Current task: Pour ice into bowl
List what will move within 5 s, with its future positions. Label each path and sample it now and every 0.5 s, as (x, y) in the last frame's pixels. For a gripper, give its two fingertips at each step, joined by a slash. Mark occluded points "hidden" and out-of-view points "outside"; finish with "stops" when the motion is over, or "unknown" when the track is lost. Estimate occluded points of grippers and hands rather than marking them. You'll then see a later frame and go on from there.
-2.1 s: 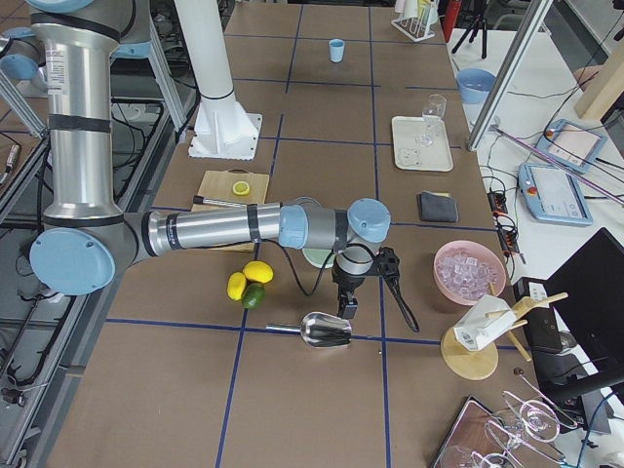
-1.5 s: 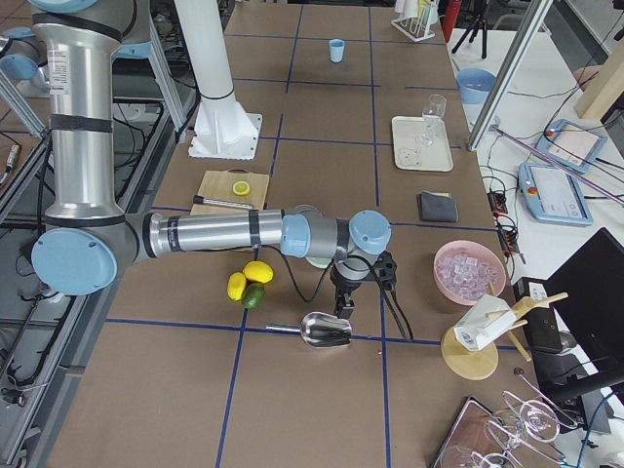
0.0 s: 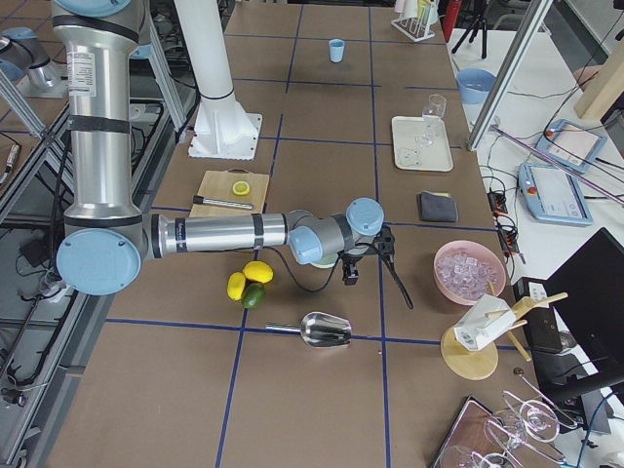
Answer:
light green bowl: (322, 252) (324, 251) (327, 241) (331, 213) (336, 184) (331, 145) (325, 110) (327, 112) (328, 113) (329, 115) hidden
robot's left gripper: outside outside outside outside outside outside outside outside outside outside (352, 5)/(346, 11)
robot's right gripper: (340, 249)/(344, 277) (331, 246)/(332, 272) (323, 250)/(323, 271) (321, 256)/(321, 257) (335, 203)/(335, 204) (332, 138)/(331, 139) (331, 113)/(331, 114) (326, 118)/(325, 119) (322, 122)/(321, 125) (332, 108)/(324, 124) (337, 121)/(328, 141)

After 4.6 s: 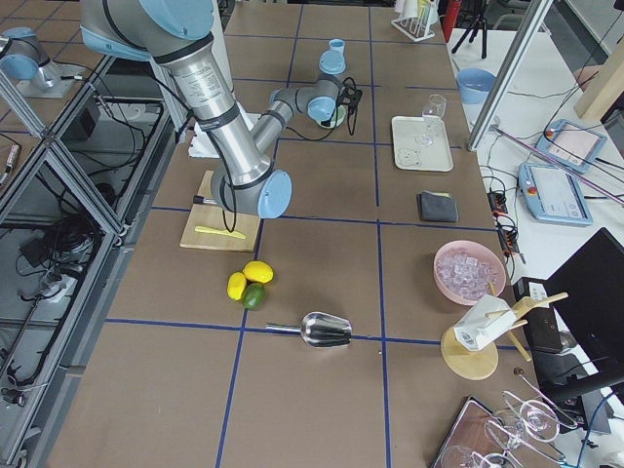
robot's left gripper: outside (352, 6)/(346, 13) (351, 16)/(342, 23) (341, 19)/(332, 26) (331, 21)/(325, 29) (332, 22)/(330, 30) (333, 25)/(331, 33) (330, 29)/(328, 38) (329, 31)/(328, 41) (331, 37)/(330, 46) (333, 39)/(332, 50)
robot's right gripper: (335, 106)/(326, 124) (337, 123)/(328, 143) (338, 126)/(329, 146) stops

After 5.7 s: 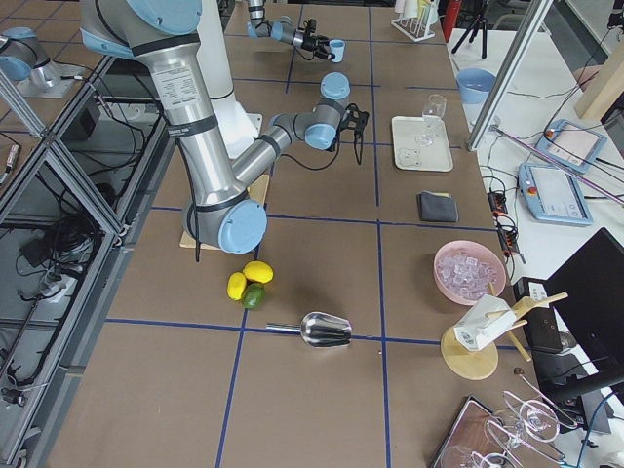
light blue cup: (336, 51) (337, 51) (337, 51) (339, 50) (341, 49) (337, 55) (331, 63) (327, 71) (326, 78) (329, 80) (333, 82)
robot's left gripper: (334, 43)/(333, 54) (337, 40)/(337, 51) (339, 41)/(340, 52) (340, 43)/(341, 53) (343, 44)/(343, 51) (349, 49)/(346, 58) (345, 58)/(340, 68) (333, 70)/(326, 82) (335, 74)/(328, 88) (336, 76)/(330, 89) (337, 84)/(332, 94)
robot's right gripper: (340, 127)/(331, 147) (340, 126)/(331, 147) (340, 126)/(331, 147) (340, 126)/(331, 147) (340, 126)/(331, 147) (340, 126)/(331, 147) (340, 127)/(331, 148) (339, 131)/(330, 153) (342, 134)/(333, 155) (342, 137)/(333, 158) (342, 140)/(332, 161)

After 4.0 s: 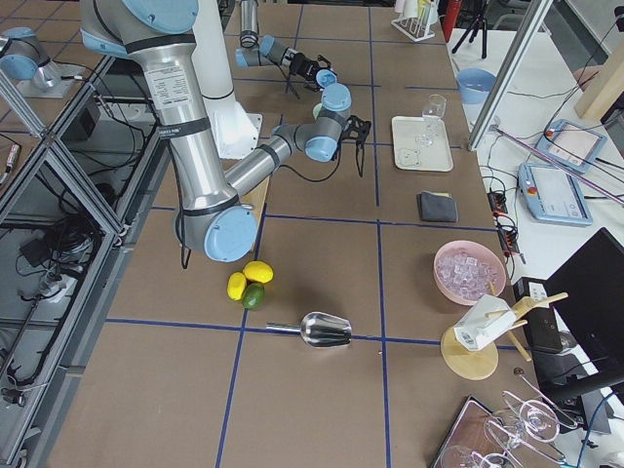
light blue cup: (326, 79) (329, 81) (333, 82) (337, 84) (338, 83) (338, 82) (337, 84) (337, 77) (339, 63) (340, 50) (340, 45)
robot's left gripper: (335, 74)/(328, 88) (336, 77)/(330, 89) (338, 85)/(332, 94) (343, 86)/(339, 92) (345, 85)/(340, 89) (345, 83)/(341, 88) (347, 79)/(340, 88) (344, 71)/(338, 85) (347, 61)/(345, 74) (343, 45)/(343, 53) (341, 38)/(341, 46)

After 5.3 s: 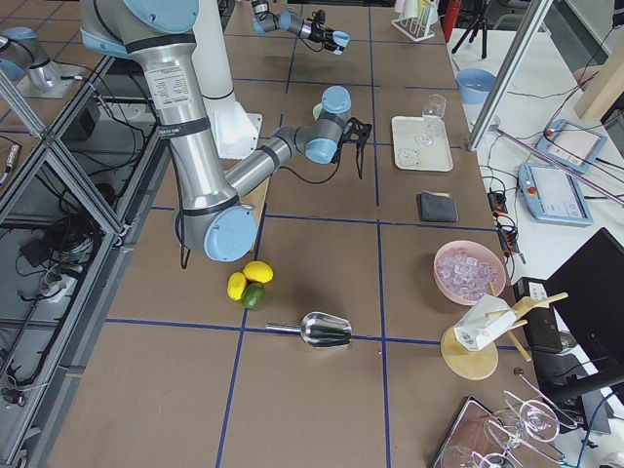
robot's left gripper: (342, 38)/(342, 46) (349, 41)/(349, 49) (351, 44)/(352, 51) (351, 44)/(352, 52) (351, 42)/(352, 50) (350, 42)/(351, 51) (348, 45)/(349, 54) (344, 46)/(344, 57) (333, 47)/(331, 56) (322, 44)/(317, 53) (314, 36)/(307, 45)

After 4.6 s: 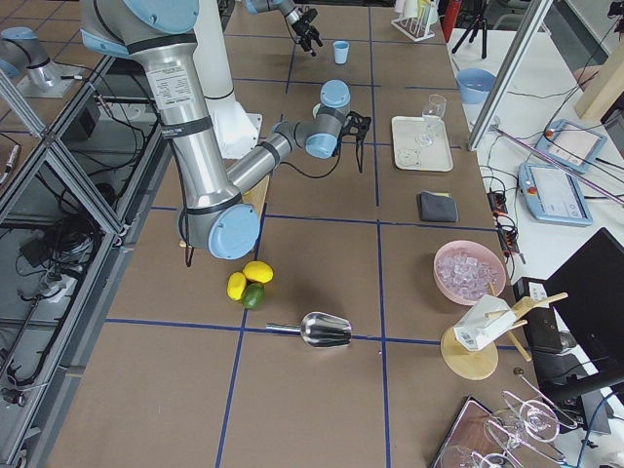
light green bowl: (329, 114) (329, 114) (329, 114) (329, 114) (329, 114) (329, 114) (329, 114) (329, 113) (330, 112) (330, 136) (327, 174)
robot's left gripper: (319, 43)/(313, 52) (313, 36)/(305, 44) (320, 27)/(311, 36) (337, 10)/(327, 20) (339, 8)/(330, 18) (339, 8)/(330, 18) (340, 8)/(330, 18) (340, 7)/(330, 18) (339, 8)/(329, 18) (336, 9)/(327, 19) (341, 9)/(334, 18)
robot's right gripper: (343, 130)/(334, 151) (337, 124)/(329, 145) (327, 111)/(319, 131) (327, 106)/(320, 124) (328, 106)/(323, 121) (324, 114)/(322, 125) (321, 121)/(320, 129) (322, 120)/(322, 121) (327, 115)/(327, 116) (325, 142)/(324, 143) (318, 200)/(318, 201)

